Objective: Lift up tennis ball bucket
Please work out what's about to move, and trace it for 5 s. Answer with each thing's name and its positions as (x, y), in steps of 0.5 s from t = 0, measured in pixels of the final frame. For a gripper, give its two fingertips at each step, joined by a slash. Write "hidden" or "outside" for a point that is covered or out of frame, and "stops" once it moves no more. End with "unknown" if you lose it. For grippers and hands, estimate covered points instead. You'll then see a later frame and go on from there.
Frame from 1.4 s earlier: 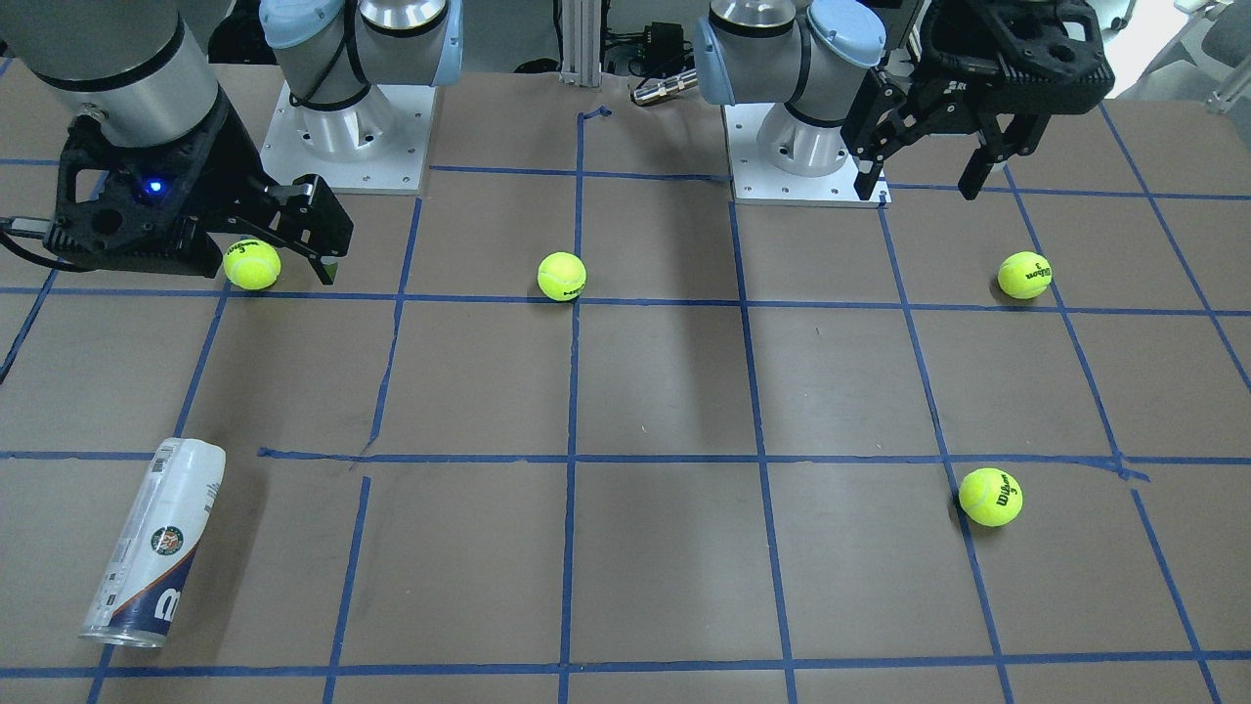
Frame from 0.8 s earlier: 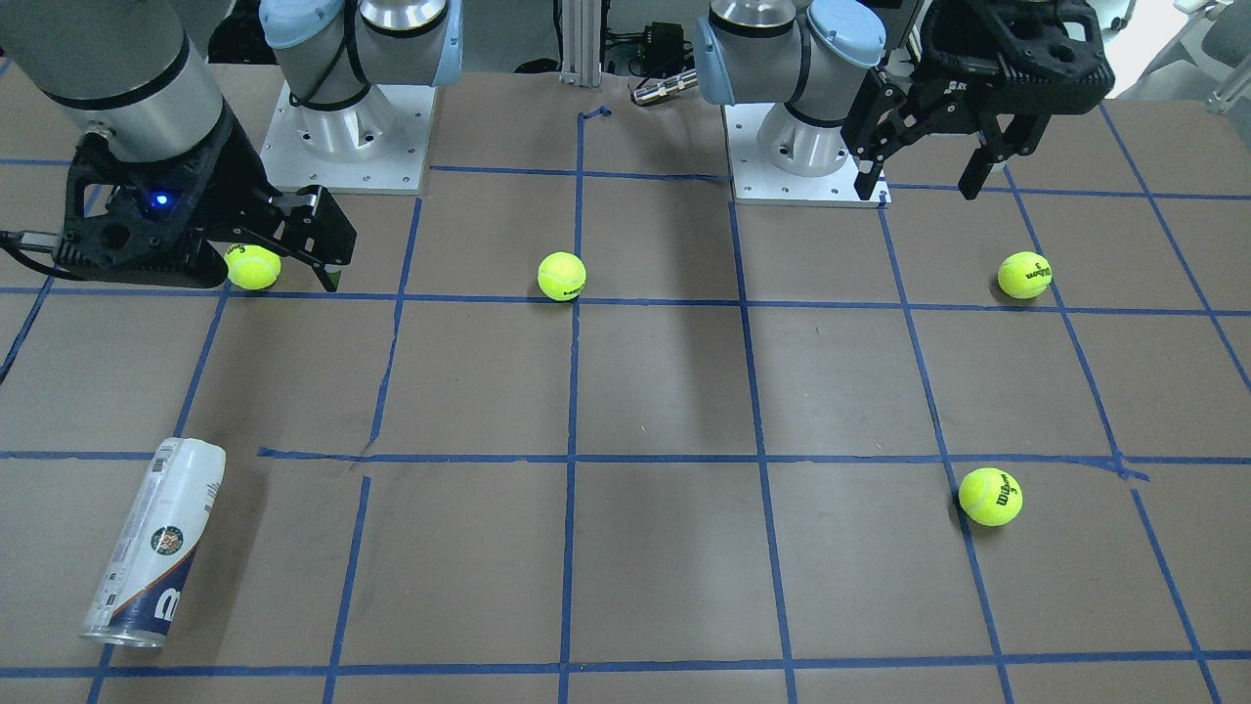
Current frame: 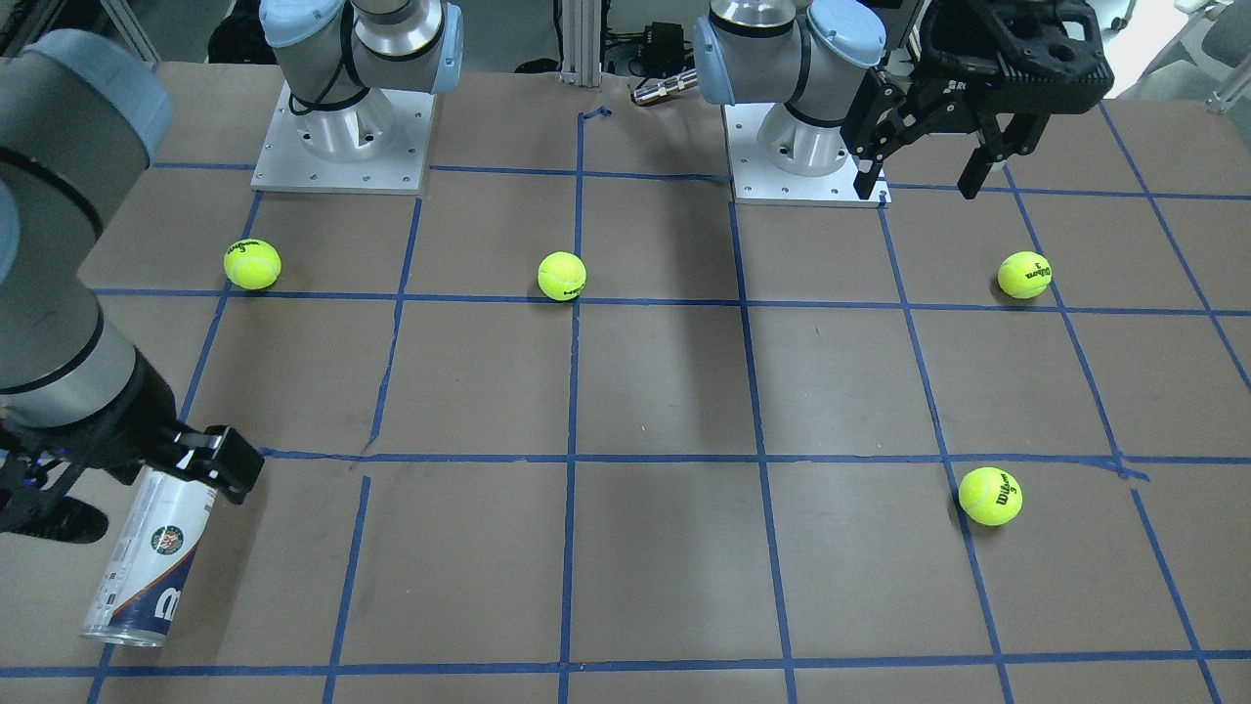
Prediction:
clear tennis ball can with white and blue label: (156, 542) (156, 542) (156, 542) (156, 542) (156, 542) (158, 540) (187, 535) (239, 524) (394, 471) (467, 450) (540, 428)
robot's right gripper: (241, 491)/(140, 474) (174, 582)/(84, 559) (160, 617)/(72, 601) (170, 634)/(83, 624) (183, 631)/(97, 627) (183, 629)/(104, 628) (184, 632)/(114, 633) (277, 611)/(202, 627) (439, 548)/(368, 568) (582, 479)/(521, 506) (625, 459)/(580, 500)

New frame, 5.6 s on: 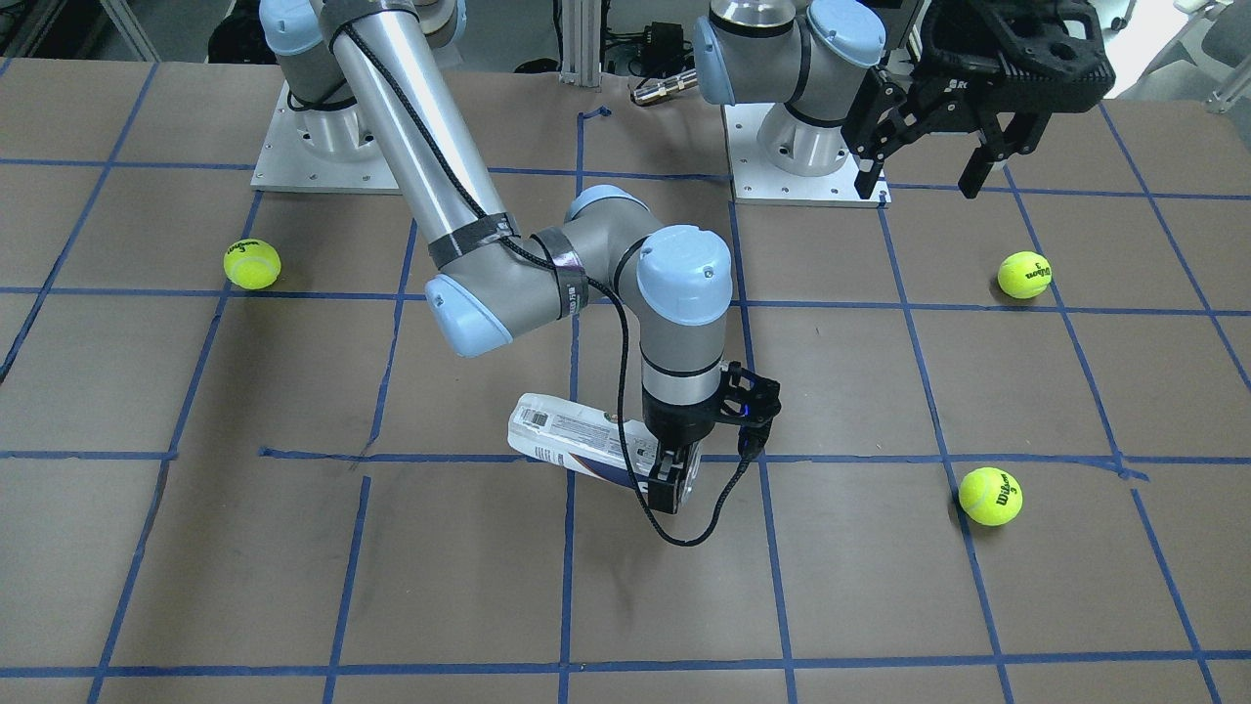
clear tennis ball can with white and blue label: (598, 446) (619, 452) (639, 459) stops
robot's left gripper: (960, 195)/(864, 196) (960, 195)/(864, 196) (960, 194)/(864, 196) (952, 200)/(857, 200) (923, 234)/(834, 227) (867, 342)/(800, 307) (803, 419)/(757, 385) (788, 467)/(751, 441) (764, 462)/(731, 443) (734, 459)/(704, 438) (720, 458)/(695, 438)
robot's right gripper: (684, 457)/(668, 505) (699, 448)/(701, 497) (713, 436)/(722, 484) (719, 421)/(729, 482) (719, 423)/(727, 486) (674, 428)/(670, 499) (576, 430)/(550, 509) (489, 394)/(437, 472) (445, 315)/(360, 375) (313, 254)/(214, 293) (270, 228)/(153, 242)

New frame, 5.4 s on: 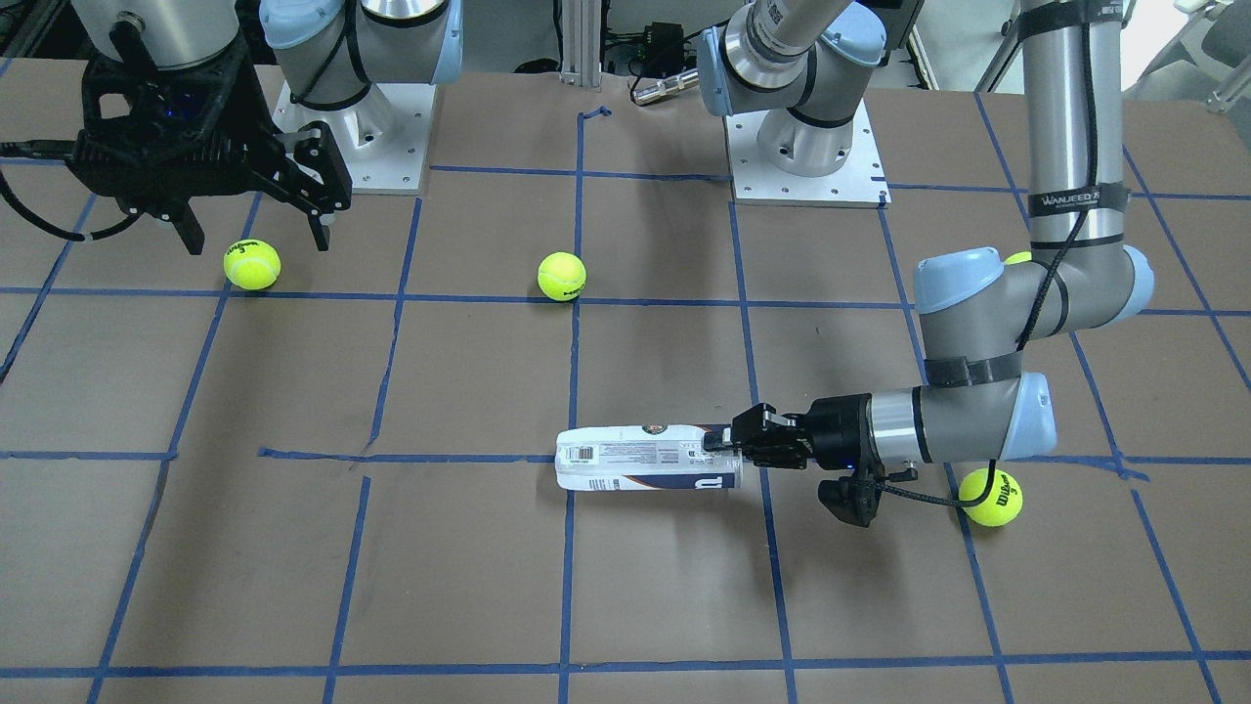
clear tennis ball can with white and blue label: (649, 458) (652, 438) (654, 419) (683, 442) (719, 476) (714, 513) (702, 533) stops
robot's left gripper: (708, 449)/(701, 442) (715, 416)/(712, 415) (682, 372)/(678, 371) (688, 381)/(682, 380) (703, 429)/(697, 428) (692, 469)/(686, 468) (680, 489)/(675, 488) (690, 504)/(662, 494) (723, 490)/(635, 461) (759, 386)/(650, 357) (788, 276)/(680, 259)
robot's right gripper: (321, 246)/(206, 249) (325, 272)/(210, 271) (336, 264)/(222, 266) (335, 257)/(221, 260) (329, 239)/(218, 240) (338, 210)/(232, 208) stops

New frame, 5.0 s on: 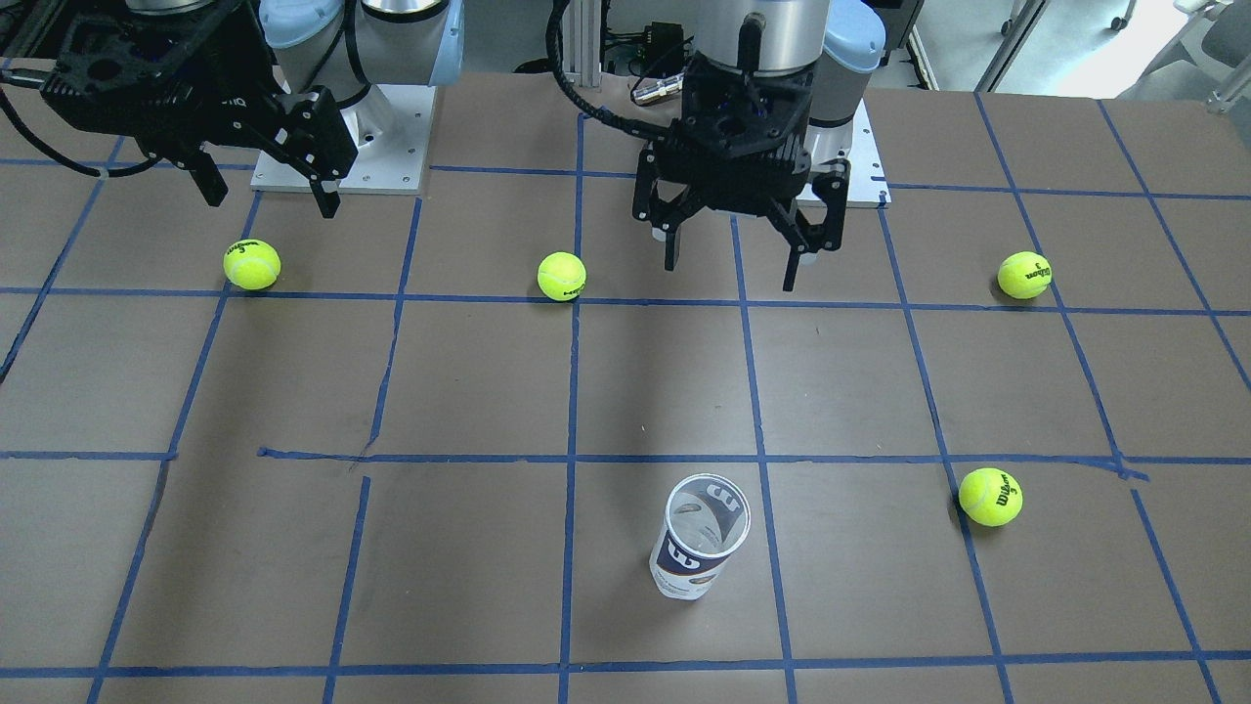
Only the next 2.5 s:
robot's left gripper: (784, 286)/(676, 268) (868, 197)/(759, 196) (928, 197)/(819, 207) stops

